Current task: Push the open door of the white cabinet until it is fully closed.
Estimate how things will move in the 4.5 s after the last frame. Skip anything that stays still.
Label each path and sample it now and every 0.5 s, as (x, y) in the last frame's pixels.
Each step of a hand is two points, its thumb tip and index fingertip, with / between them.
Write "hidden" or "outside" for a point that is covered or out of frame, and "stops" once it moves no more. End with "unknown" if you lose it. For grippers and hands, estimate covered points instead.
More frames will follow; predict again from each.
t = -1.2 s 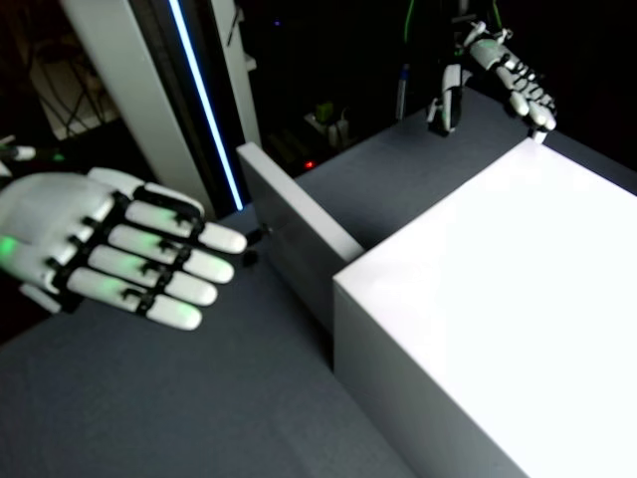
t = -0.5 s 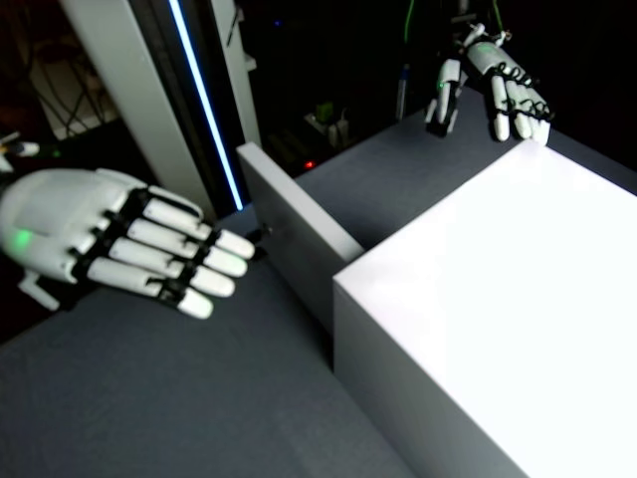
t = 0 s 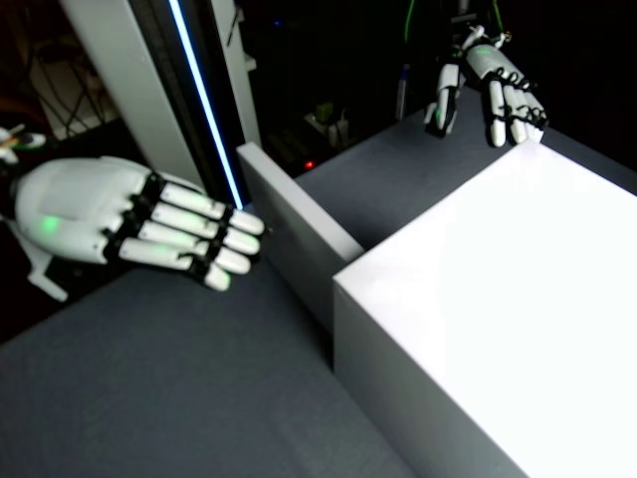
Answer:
white cabinet door: (298, 242) (310, 236) (346, 221) (368, 217) (386, 216) hidden hidden hidden hidden hidden
left robot hand: (204, 195)/(263, 228) (223, 181)/(290, 212) (255, 175)/(320, 199) (286, 171)/(349, 183) (323, 166)/(377, 168) (334, 174)/(394, 179) (344, 182)/(410, 189) (334, 170)/(400, 180) (290, 152)/(355, 169) (263, 161)/(333, 189)
right robot hand: (440, 128)/(499, 145) (436, 128)/(507, 139) (442, 126)/(518, 133) (446, 125)/(521, 129) (453, 122)/(526, 124) (457, 125)/(526, 126) (462, 128)/(526, 128) (466, 129)/(526, 127) (466, 129)/(528, 123) (466, 127)/(529, 122)

